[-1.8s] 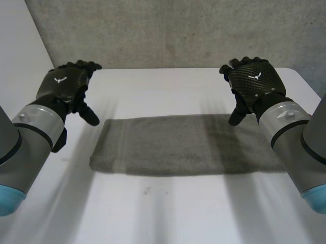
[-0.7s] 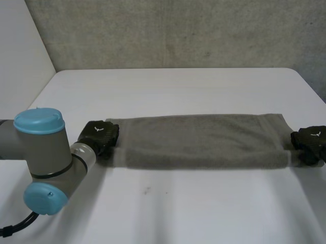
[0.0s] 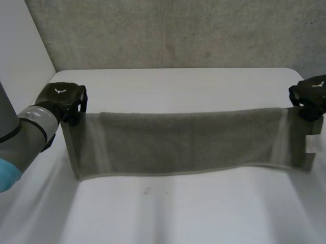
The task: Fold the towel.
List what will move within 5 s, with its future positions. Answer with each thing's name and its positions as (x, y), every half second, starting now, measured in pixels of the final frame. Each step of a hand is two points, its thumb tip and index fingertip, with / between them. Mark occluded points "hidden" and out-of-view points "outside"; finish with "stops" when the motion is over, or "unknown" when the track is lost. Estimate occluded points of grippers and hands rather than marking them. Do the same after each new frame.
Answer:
gray towel: (190, 141) (186, 144) (185, 144) (185, 142) (190, 107) (178, 91) (167, 115) (168, 115) (171, 117) (180, 127) (178, 109)
left robot hand: (74, 122)/(83, 110) (91, 130)/(102, 93) (86, 149)/(98, 120) (83, 157)/(95, 136) (77, 92)/(85, 77) (75, 86)/(82, 74) (82, 136)/(90, 117) (86, 141)/(97, 120) (86, 131)/(96, 114) (48, 109)/(61, 96) (72, 83)/(82, 69)
right robot hand: (305, 115)/(295, 104) (278, 115)/(267, 78) (285, 138)/(272, 111) (291, 150)/(276, 131) (296, 83)/(283, 69) (275, 73)/(265, 61) (256, 132)/(245, 115) (258, 140)/(246, 123) (272, 129)/(260, 114) (314, 111)/(299, 100) (284, 69)/(272, 52)

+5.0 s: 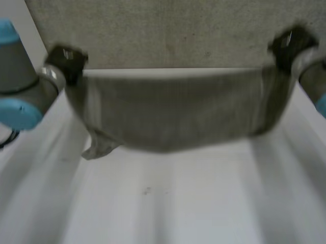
gray towel: (178, 109) (171, 47) (171, 76) (172, 106) (172, 130) (171, 129) (171, 129) (186, 131) (194, 133) (190, 136) (185, 138)
left robot hand: (72, 83)/(82, 69) (66, 62)/(72, 47) (70, 82)/(77, 67) (73, 102)/(81, 87) (76, 118)/(85, 99) (79, 117)/(91, 82) (89, 130)/(100, 86) (94, 142)/(104, 96) (106, 142)/(117, 95) (125, 138)/(139, 91) (145, 135)/(161, 86)
right robot hand: (284, 69)/(272, 52) (277, 59)/(265, 42) (271, 77)/(260, 60) (266, 95)/(255, 77) (262, 109)/(251, 88) (261, 106)/(249, 72) (267, 127)/(257, 99) (294, 137)/(284, 117) (287, 137)/(277, 113) (253, 143)/(240, 112) (218, 148)/(204, 110)

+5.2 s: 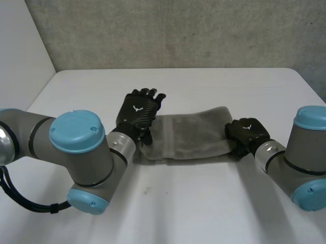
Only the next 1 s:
gray towel: (185, 137) (166, 133) (167, 140)
left robot hand: (148, 142)/(165, 96) (105, 138)/(114, 90) (134, 126)/(146, 73)
right robot hand: (237, 155)/(228, 135) (154, 161)/(137, 135) (186, 136)/(174, 93)

